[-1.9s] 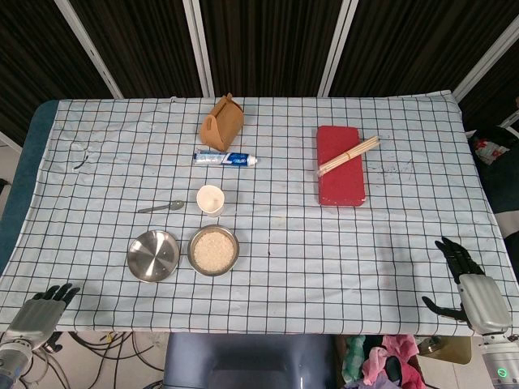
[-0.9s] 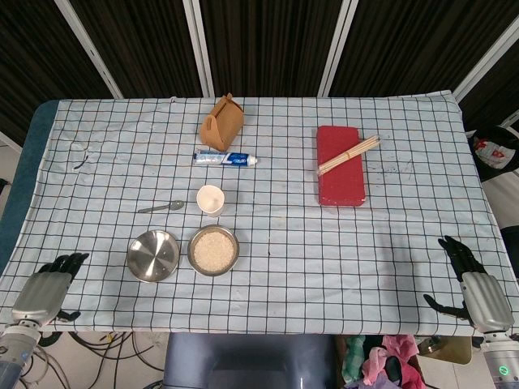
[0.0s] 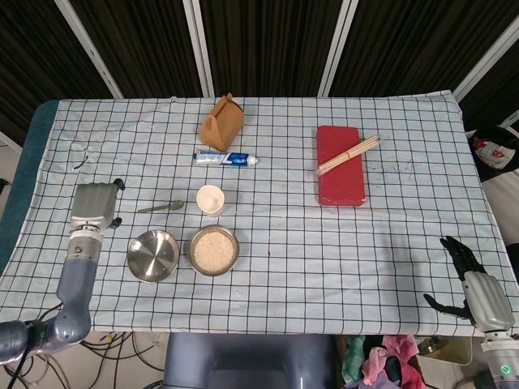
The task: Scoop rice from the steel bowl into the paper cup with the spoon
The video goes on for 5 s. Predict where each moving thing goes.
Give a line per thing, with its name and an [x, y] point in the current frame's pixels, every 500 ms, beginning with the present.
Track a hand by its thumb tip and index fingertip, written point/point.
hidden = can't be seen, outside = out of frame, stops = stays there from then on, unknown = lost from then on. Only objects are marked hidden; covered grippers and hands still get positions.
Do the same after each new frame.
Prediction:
metal spoon: [161, 207] [161, 207] [161, 207] [161, 207] [162, 207] [163, 209] [166, 200] [174, 206] [182, 211] hidden hidden
left robot hand: [121, 220]/[123, 187] [132, 214]/[131, 195] [142, 212]/[140, 200] [147, 213]/[147, 202] [149, 213]/[150, 204] [151, 212]/[152, 204] [154, 202]/[155, 194] [164, 204]/[169, 193] [183, 213]/[190, 200] [198, 224]/[201, 210] [202, 232]/[204, 218]
right robot hand: [424, 294]/[440, 239] [425, 293]/[443, 238] [426, 293]/[444, 237] [427, 292]/[446, 237] [428, 291]/[448, 237] [428, 291]/[448, 236] stops

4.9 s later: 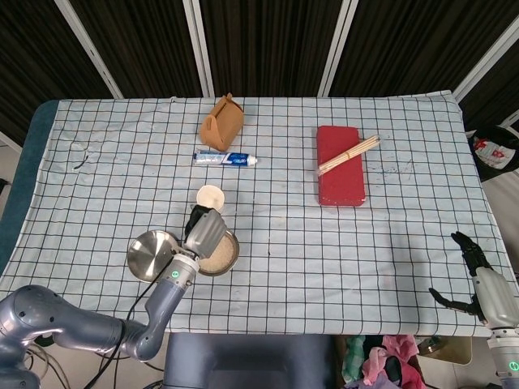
metal spoon: hidden [204, 236] hidden hidden [206, 237] [206, 242] [204, 249] [204, 249] [206, 249] [205, 247] [201, 241]
left robot hand: [201, 230]/[204, 216] [204, 238]/[206, 225] [198, 230]/[200, 217] [203, 234]/[206, 221] [206, 238]/[210, 227] [204, 243]/[208, 232] [200, 244]/[205, 231] [201, 244]/[210, 230] [203, 245]/[213, 230] [201, 242]/[211, 226] [195, 236]/[202, 221]

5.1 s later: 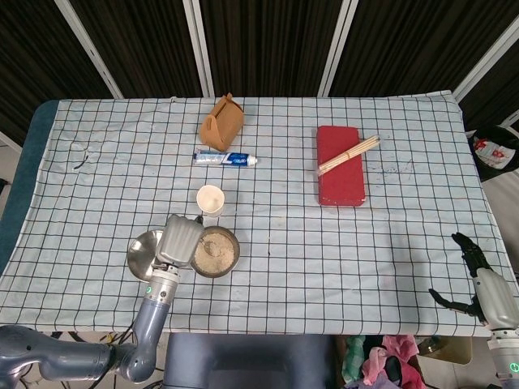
metal spoon: [200, 240] [196, 229] [194, 203] [192, 189] [195, 187] [203, 183] [210, 179] [201, 189] [171, 218] [142, 248] [142, 253]
left robot hand: [194, 234]/[200, 220] [187, 222]/[193, 207] [185, 198]/[190, 182] [185, 183]/[189, 167] [191, 183]/[196, 167] [201, 183]/[207, 169] [211, 184]/[217, 171] [200, 190]/[206, 176] [169, 212]/[176, 195] [140, 240]/[146, 224] [137, 247]/[143, 233]

